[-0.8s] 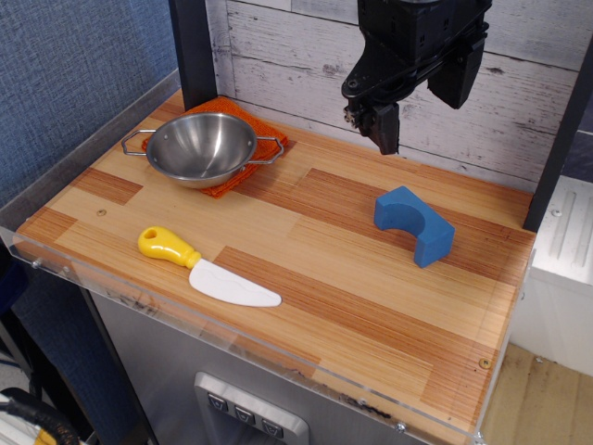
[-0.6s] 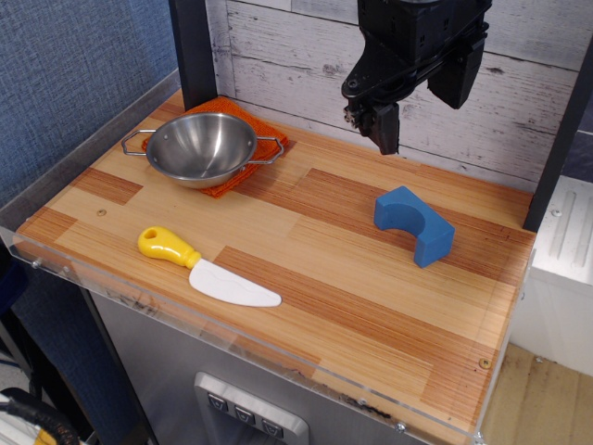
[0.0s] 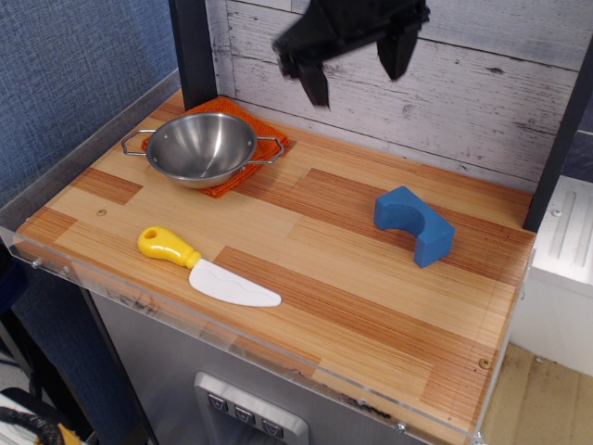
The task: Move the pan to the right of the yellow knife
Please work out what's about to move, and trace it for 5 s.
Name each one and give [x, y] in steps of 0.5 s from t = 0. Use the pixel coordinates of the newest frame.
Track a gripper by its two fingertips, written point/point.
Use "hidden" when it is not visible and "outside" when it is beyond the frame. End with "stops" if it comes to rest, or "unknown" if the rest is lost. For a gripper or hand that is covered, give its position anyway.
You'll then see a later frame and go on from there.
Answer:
steel pan with two handles: [202, 149] [202, 149] [202, 149] [202, 149] [202, 149] [198, 153] [194, 153] [191, 144] [227, 116] [289, 143] [331, 210]
black robot gripper: [322, 106]/[395, 79] [258, 106]/[327, 113] [225, 121]/[281, 140] [191, 135]/[234, 168] [182, 162]/[220, 200] [188, 185]/[218, 219] [197, 182]/[216, 203] [205, 168]/[215, 177] [241, 142]/[251, 152] [293, 177]/[303, 189] [324, 255]/[332, 267]

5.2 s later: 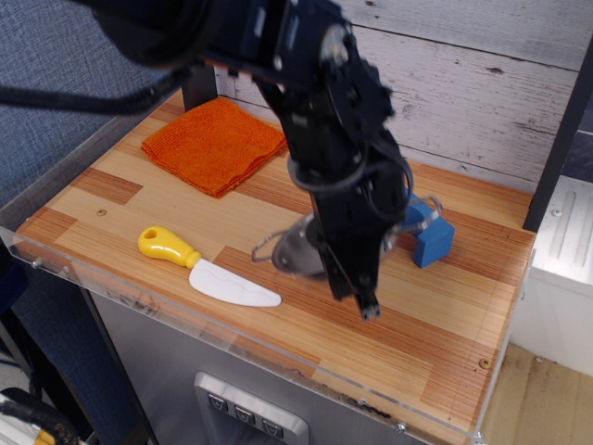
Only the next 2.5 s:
steel pan with two handles: [345, 238] [388, 276] [390, 289] [381, 295] stops
black robot gripper: [334, 286]/[341, 299] [378, 324]/[385, 338] [375, 328]/[389, 364] [360, 323]/[384, 386] [362, 270]/[400, 335] [361, 187]/[410, 249]

